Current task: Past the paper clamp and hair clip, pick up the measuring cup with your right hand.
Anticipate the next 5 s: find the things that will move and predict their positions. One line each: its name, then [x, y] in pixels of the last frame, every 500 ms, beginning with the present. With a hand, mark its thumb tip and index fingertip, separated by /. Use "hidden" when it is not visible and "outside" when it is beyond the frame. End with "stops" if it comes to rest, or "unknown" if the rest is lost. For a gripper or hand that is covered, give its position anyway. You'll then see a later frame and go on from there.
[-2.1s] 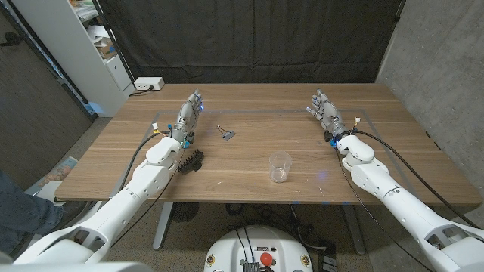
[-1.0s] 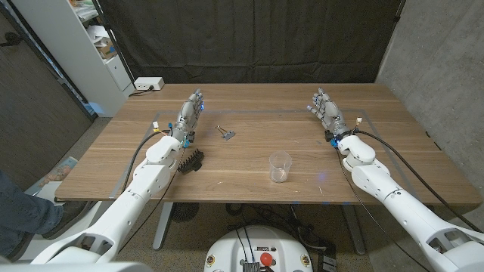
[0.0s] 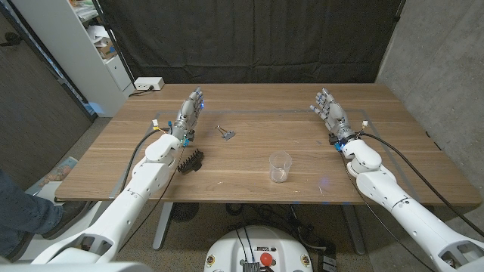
right robot hand: [311, 107]/[324, 89] [312, 107]/[325, 90] [313, 107]/[326, 91] [315, 108]/[328, 92] [316, 109]/[329, 94] [317, 110]/[329, 96] [316, 111]/[328, 96] [315, 112]/[327, 98] [316, 113]/[325, 99] stops

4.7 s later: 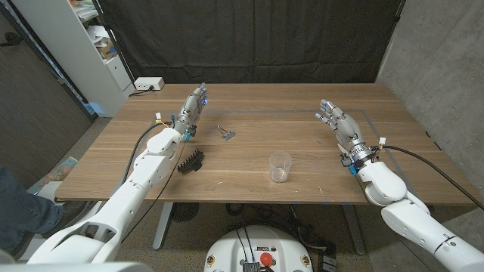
right robot hand: [316, 115]/[323, 100] [317, 117]/[324, 103] [318, 119]/[325, 105] [319, 122]/[325, 107] [317, 124]/[323, 110] [316, 127]/[321, 113] [314, 129]/[318, 115] [312, 132]/[316, 118] [311, 135]/[314, 121] [311, 139]/[313, 123] [308, 144]/[312, 125]

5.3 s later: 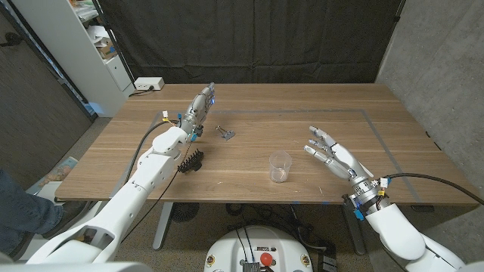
right robot hand: [306, 147]/[311, 128] [300, 154]/[308, 132] [299, 160]/[306, 136] [297, 166]/[306, 140] [291, 171]/[301, 143] [286, 175]/[297, 145] [283, 177]/[295, 146] [282, 179]/[295, 146] [279, 179]/[294, 146] [277, 181]/[291, 147] [274, 179]/[289, 146]

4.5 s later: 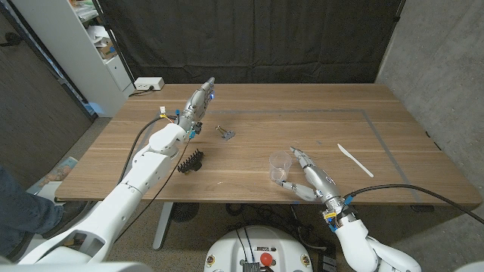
clear plastic measuring cup: [280, 167] [280, 167] [280, 166] [280, 166] [281, 165] [281, 165] [282, 164] [284, 161] [286, 155] [288, 147] [291, 139]
right robot hand: [277, 181]/[291, 147] [274, 179]/[289, 146] [272, 176]/[286, 145] [270, 173]/[284, 145] [272, 169]/[284, 147] [271, 168]/[283, 150] [273, 168]/[283, 151] [275, 165]/[284, 148] [277, 160]/[284, 142] [278, 152]/[286, 135] [280, 143]/[288, 127]

